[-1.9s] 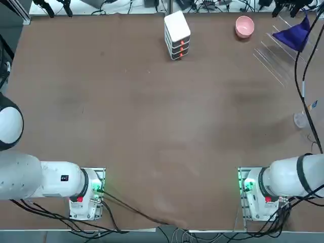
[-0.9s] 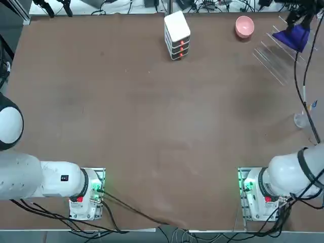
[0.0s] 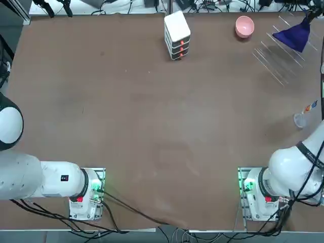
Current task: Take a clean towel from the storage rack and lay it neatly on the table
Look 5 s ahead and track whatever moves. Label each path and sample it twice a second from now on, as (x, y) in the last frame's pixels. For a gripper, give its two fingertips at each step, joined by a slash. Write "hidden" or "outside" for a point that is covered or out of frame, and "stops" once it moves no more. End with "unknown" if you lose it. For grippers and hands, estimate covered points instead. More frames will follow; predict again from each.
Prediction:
purple towel: (295, 35) (295, 35) (295, 35) (287, 36) (278, 38) (254, 45) (236, 57) (214, 69) (213, 79) (223, 81) (227, 80)
right gripper: (305, 19)/(308, 22) (302, 21)/(305, 23) (306, 19)/(308, 21) (295, 19)/(297, 20) (284, 18)/(287, 20) (263, 24)/(265, 25) (237, 39)/(239, 40) (220, 51)/(222, 52) (222, 64)/(225, 65) (237, 71)/(240, 72) (243, 69)/(247, 71)

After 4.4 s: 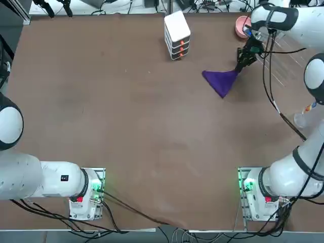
purple towel: (221, 81) (227, 80) stops
right gripper: (235, 70)/(238, 72) (241, 71)/(245, 73) (248, 63)/(256, 65) (255, 55)/(268, 57) (259, 52)/(272, 54) (257, 51)/(270, 55) (251, 56)/(262, 60) (246, 65)/(255, 69) (245, 68)/(253, 71) (243, 69)/(250, 73) (241, 70)/(248, 74)

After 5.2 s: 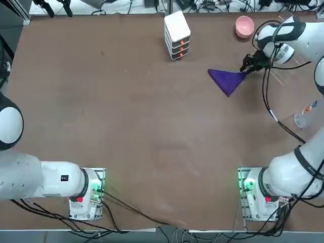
right gripper: (240, 71)/(247, 74) (241, 71)/(248, 74) (240, 71)/(246, 74) (239, 72)/(244, 74) (239, 72)/(244, 74) (240, 72)/(245, 74) (242, 71)/(246, 74) (242, 71)/(246, 73) (243, 70)/(246, 72) (236, 75)/(238, 77) (225, 82)/(227, 83)

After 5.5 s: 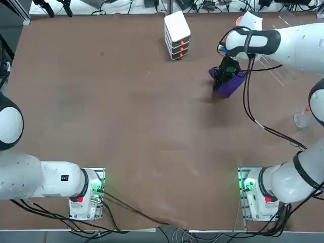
purple towel: (227, 81) (225, 83) (224, 84) (223, 86) stops
right gripper: (214, 88)/(217, 89) (214, 91)/(217, 92) (213, 88)/(217, 90) (213, 79)/(218, 82) (212, 70)/(220, 73) (211, 66)/(219, 69) (209, 67)/(216, 70) (209, 68)/(215, 70) (210, 69)/(214, 70) (213, 69)/(215, 70) (219, 75)/(221, 76)

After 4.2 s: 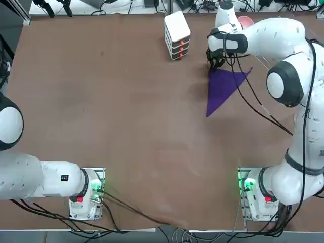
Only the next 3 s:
purple towel: (223, 88) (223, 88) (224, 88) (225, 89) (226, 90) (228, 94) (230, 99)
right gripper: (211, 69)/(214, 70) (214, 70)/(217, 71) (223, 79)/(226, 80) (232, 89)/(235, 90) (241, 99)/(244, 100) (243, 102)/(251, 103) (245, 104)/(258, 106)

